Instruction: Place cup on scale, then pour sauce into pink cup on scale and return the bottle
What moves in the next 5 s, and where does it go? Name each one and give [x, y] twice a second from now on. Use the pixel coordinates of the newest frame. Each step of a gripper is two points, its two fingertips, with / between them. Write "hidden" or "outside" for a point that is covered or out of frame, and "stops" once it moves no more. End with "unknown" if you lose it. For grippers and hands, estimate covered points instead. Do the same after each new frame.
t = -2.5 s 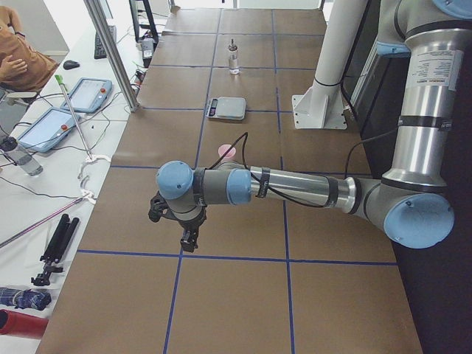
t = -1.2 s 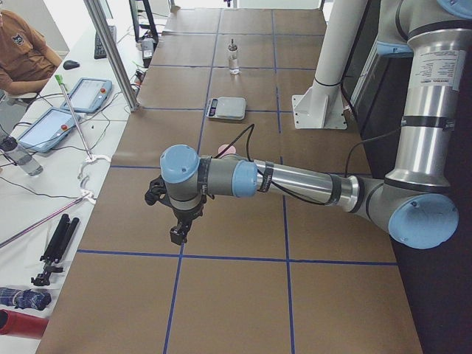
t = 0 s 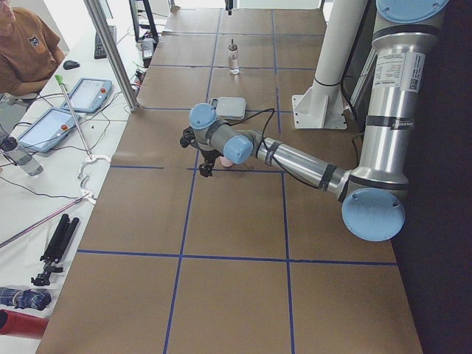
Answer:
pink cup: [227, 156] [227, 156] [227, 156] [227, 156] [227, 156] [227, 153] [227, 144] [226, 136] [229, 110] [230, 101] [230, 100]
robot's left gripper: [212, 173]/[223, 155] [224, 161]/[231, 144] [227, 160]/[233, 144] [223, 164]/[229, 150] [222, 165]/[227, 154] [224, 166]/[228, 156] [226, 162]/[228, 158] [227, 144]/[227, 143] [229, 111]/[230, 111] [231, 100]/[231, 100] [230, 101]/[230, 101]

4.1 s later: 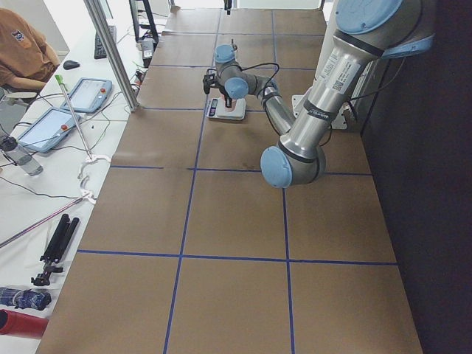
robot's left gripper: [231, 105]/[231, 105] [230, 99]/[230, 99] [230, 102]/[230, 101] [231, 103]/[231, 103] [232, 104]/[232, 101] [229, 99]/[230, 89] [212, 102]/[214, 92] [197, 108]/[199, 98] [190, 116]/[193, 106] [187, 128]/[192, 119] [185, 140]/[192, 131]
robot's right gripper: [230, 15]/[228, 11] [231, 15]/[228, 11] [231, 16]/[229, 12] [231, 16]/[229, 12] [231, 16]/[229, 12] [231, 19]/[228, 15] [238, 33]/[235, 30] [251, 51]/[247, 48] [252, 63]/[249, 56] [247, 64]/[246, 57] [242, 64]/[242, 57]

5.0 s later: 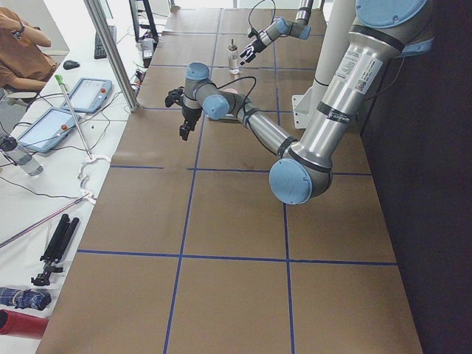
robot's right gripper: [242, 64]/[242, 57] [238, 64]/[239, 56] [237, 63]/[237, 55] [236, 65]/[236, 57] [235, 66]/[236, 58] [233, 65]/[234, 57] [231, 67]/[231, 59] [229, 65]/[229, 59] [226, 63]/[226, 57] [224, 66]/[223, 59] [223, 69]/[222, 61]

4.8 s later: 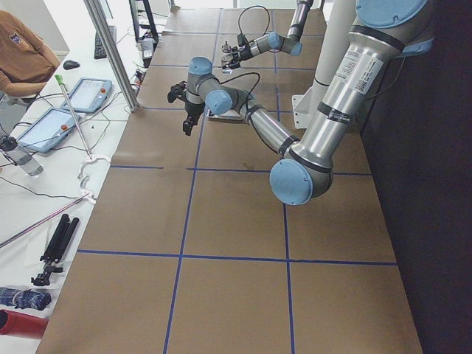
clear glass sauce bottle: [226, 58] [226, 61] [225, 64] [225, 67] [226, 69] [226, 70] [226, 70] [226, 69] [225, 68] [223, 66] [222, 65]
robot's right gripper: [224, 67]/[223, 60] [223, 73]/[222, 64] [224, 78]/[222, 68] [223, 77]/[221, 66] [224, 75]/[222, 64] [224, 76]/[222, 64] [224, 74]/[221, 63] [222, 72]/[220, 62] [221, 70]/[218, 60] [219, 67]/[216, 58] [218, 65]/[216, 56]

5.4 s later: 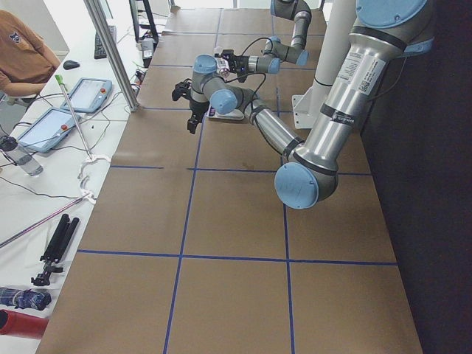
clear glass sauce bottle: [221, 64] [222, 64] [223, 65] [223, 65] [225, 64] [226, 63] [228, 62] [230, 59] [232, 56] stops
robot's right gripper: [218, 64]/[216, 56] [218, 64]/[215, 55] [218, 63]/[215, 55] [218, 63]/[216, 54] [220, 66]/[218, 56] [222, 70]/[219, 58] [223, 74]/[221, 62] [226, 68]/[225, 59] [229, 62]/[228, 55] stops

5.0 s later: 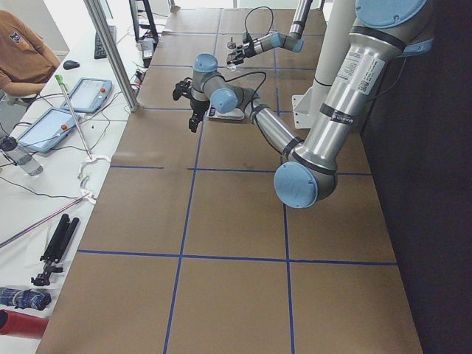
robot's right gripper: [228, 63]/[229, 56] [229, 63]/[229, 57] [229, 63]/[230, 57] [231, 64]/[231, 56] [231, 63]/[232, 55] [234, 63]/[234, 55] [240, 63]/[239, 54] [246, 60]/[245, 51] [252, 56]/[250, 47] [251, 52]/[249, 43] [242, 42]/[240, 34]

